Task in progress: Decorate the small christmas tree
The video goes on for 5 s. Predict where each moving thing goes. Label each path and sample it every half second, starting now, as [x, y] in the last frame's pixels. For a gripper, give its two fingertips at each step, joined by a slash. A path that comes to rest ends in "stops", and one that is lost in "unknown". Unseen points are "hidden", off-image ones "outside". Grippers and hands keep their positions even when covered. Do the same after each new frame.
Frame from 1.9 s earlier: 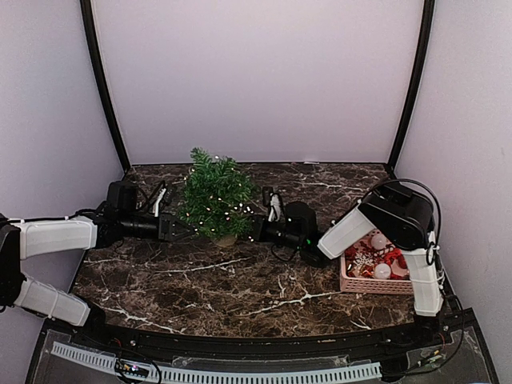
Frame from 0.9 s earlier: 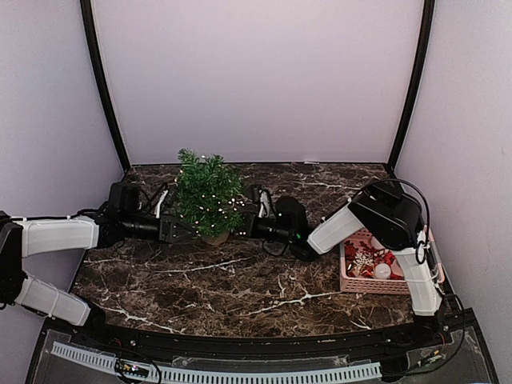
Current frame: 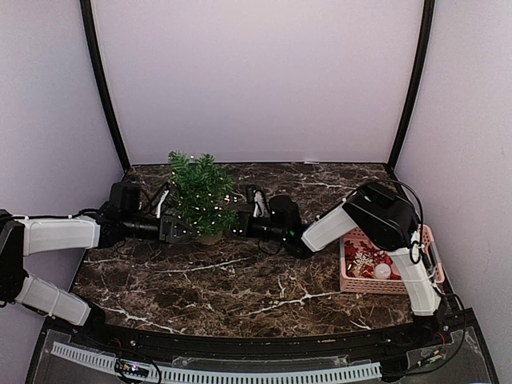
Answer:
robot's left gripper: [197, 233]/[197, 233] [197, 234]/[198, 234] [197, 235]/[198, 235] [197, 233]/[197, 233] [195, 231]/[196, 230] [180, 222]/[189, 222] [161, 212]/[175, 209] [164, 206]/[176, 207] [187, 203]/[196, 214] [182, 187]/[195, 195] [161, 183]/[174, 183]
robot's right gripper: [222, 220]/[227, 221] [219, 221]/[224, 222] [218, 224]/[226, 223] [224, 229]/[236, 228] [235, 236]/[247, 235] [254, 228]/[266, 228] [266, 216]/[280, 217] [267, 217]/[286, 218] [273, 206]/[296, 211] [270, 208]/[291, 212] [261, 220]/[274, 222]

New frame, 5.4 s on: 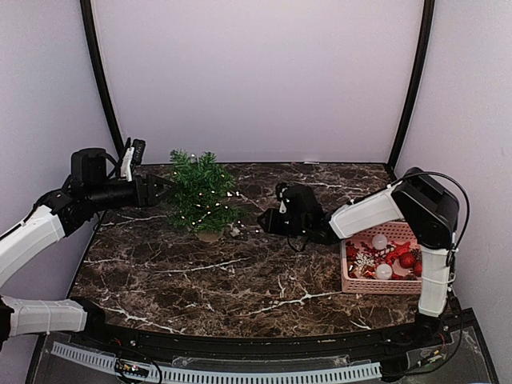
robot's left gripper: [162, 186]/[175, 185] [160, 200]/[174, 198] [162, 219]/[177, 214] [169, 224]/[177, 221] [172, 223]/[175, 221] [173, 223]/[174, 222] [173, 223]/[174, 222] [173, 223]/[174, 222] [169, 222]/[175, 220] [155, 219]/[169, 215] [141, 195]/[159, 192]
robot's right gripper: [259, 220]/[267, 221] [264, 221]/[264, 221] [251, 191]/[251, 191] [244, 196]/[244, 196] [237, 191]/[237, 191] [232, 180]/[232, 180] [230, 178]/[230, 178] [222, 181]/[222, 181] [218, 185]/[223, 184] [232, 172]/[244, 171] [284, 163]/[307, 164]

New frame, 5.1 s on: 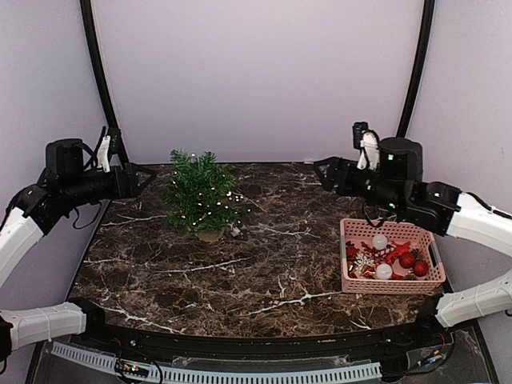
red berry sprig: [368, 251] [368, 251] [368, 251] [368, 251] [379, 233] [348, 203] [260, 173] [199, 161] [189, 162] [191, 166] [192, 168]
robot's left gripper: [136, 176]/[155, 174] [142, 173]/[162, 172] [141, 177]/[161, 177] [143, 177]/[163, 178] stops
robot's right gripper: [315, 165]/[340, 169] [377, 220]/[398, 228] [368, 240]/[379, 241] [362, 245]/[371, 245] [373, 234]/[373, 234] [362, 184]/[362, 184] [237, 156]/[237, 156] [194, 147]/[194, 147] [185, 150]/[185, 150] [189, 161]/[189, 161] [182, 165]/[194, 160]

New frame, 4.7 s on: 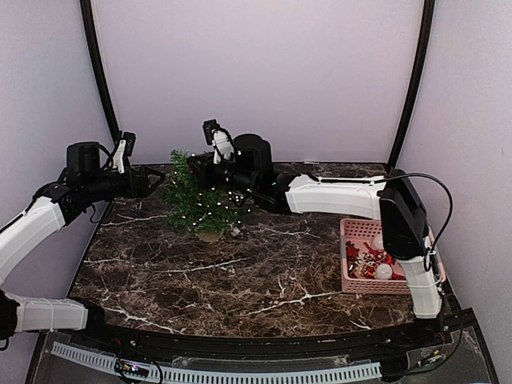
red ribbon bow: [397, 253] [397, 253] [397, 253] [397, 253] [397, 254] [397, 255] [404, 243] [398, 246] [392, 251] stops
robot's right gripper: [188, 162]/[190, 161] [183, 161]/[196, 156] [232, 137]/[250, 134] [365, 208]/[378, 214] [390, 248]/[400, 254] [397, 257]/[401, 260] [409, 232]/[409, 232] [415, 208]/[415, 208] [382, 247]/[384, 248] [384, 227]/[396, 235] [375, 242]/[384, 248]

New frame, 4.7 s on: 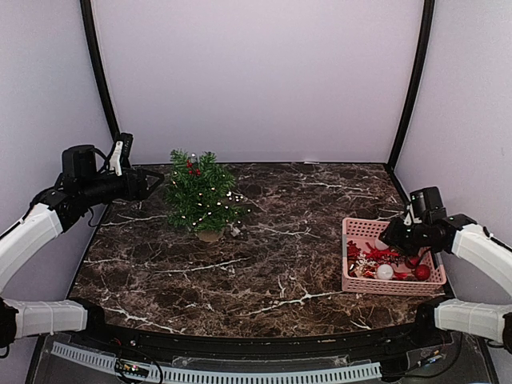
red ribbon bow: [389, 254] [389, 254] [387, 254] [386, 227] [342, 205] [266, 195] [190, 196] [176, 186] [182, 194] stops
red ribbon bow: [390, 254] [390, 254] [390, 254] [392, 242] stops
robot's left gripper: [146, 175]/[163, 177] [146, 175]/[163, 177] [146, 175]/[163, 177] [145, 175]/[163, 177] [149, 173]/[164, 176] [159, 172]/[169, 177] [138, 171]/[148, 166] [143, 173]/[152, 170] [166, 184]/[171, 182] [174, 194]/[180, 192] [175, 189]/[178, 188]
robot's right gripper: [380, 236]/[390, 243] [374, 246]/[382, 251] [376, 251]/[376, 251] [399, 206]/[399, 206] [359, 201]/[359, 201] [264, 182]/[264, 182] [201, 191]/[201, 191] [186, 182]/[186, 182] [194, 186]/[194, 186] [197, 188]/[197, 188] [197, 192]/[197, 192]

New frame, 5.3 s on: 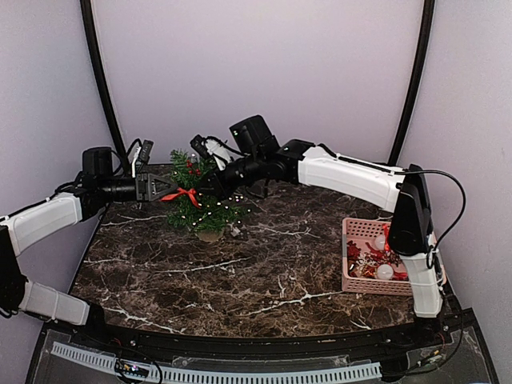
robot's left gripper: [177, 186]/[177, 186] [175, 183]/[175, 183] [174, 184]/[174, 184] [175, 190]/[176, 190] [176, 191]/[178, 191] [160, 177]/[170, 180] [136, 171]/[156, 173] [142, 190]/[159, 185] [144, 215]/[159, 206] stops
robot's right gripper: [196, 190]/[196, 190] [196, 192]/[196, 192] [197, 193]/[197, 193] [199, 193]/[199, 193] [202, 189]/[203, 189] [201, 183]/[211, 176] [242, 177]/[261, 169] [334, 200]/[354, 205] [384, 209]/[400, 218] [386, 232]/[394, 236] [385, 233]/[390, 235]

